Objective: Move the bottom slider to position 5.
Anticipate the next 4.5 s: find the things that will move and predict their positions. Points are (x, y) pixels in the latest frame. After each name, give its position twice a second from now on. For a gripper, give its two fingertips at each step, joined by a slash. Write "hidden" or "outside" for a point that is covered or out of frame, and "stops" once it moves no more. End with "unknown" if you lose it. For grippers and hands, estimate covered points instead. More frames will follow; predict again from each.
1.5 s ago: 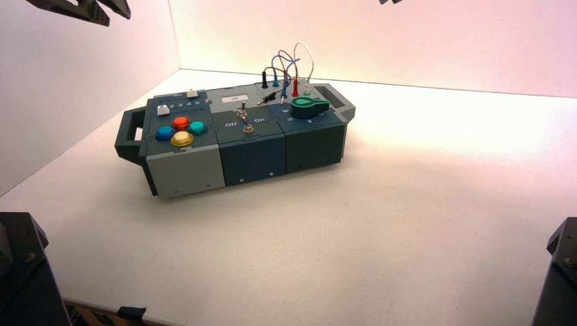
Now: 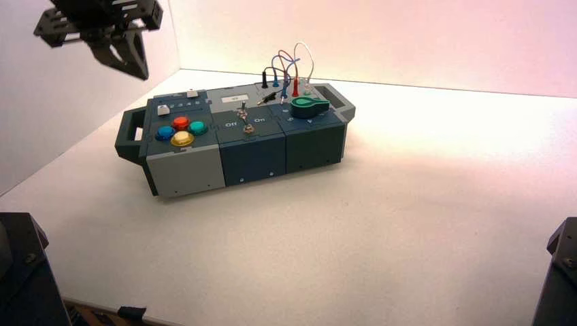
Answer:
white slider knob: (163, 110) (164, 110) (164, 110) (174, 108) (186, 107) (190, 106) (191, 106) (191, 106) (192, 106) (197, 105)
robot's left gripper: (141, 72)/(141, 72) (144, 102)/(145, 102) (152, 106)/(152, 106) (163, 105)/(163, 105) (181, 105)/(181, 105) (192, 104)/(192, 104) (190, 103)/(190, 103) (183, 104)/(183, 104) (179, 107)/(179, 107) (189, 105)/(189, 105)

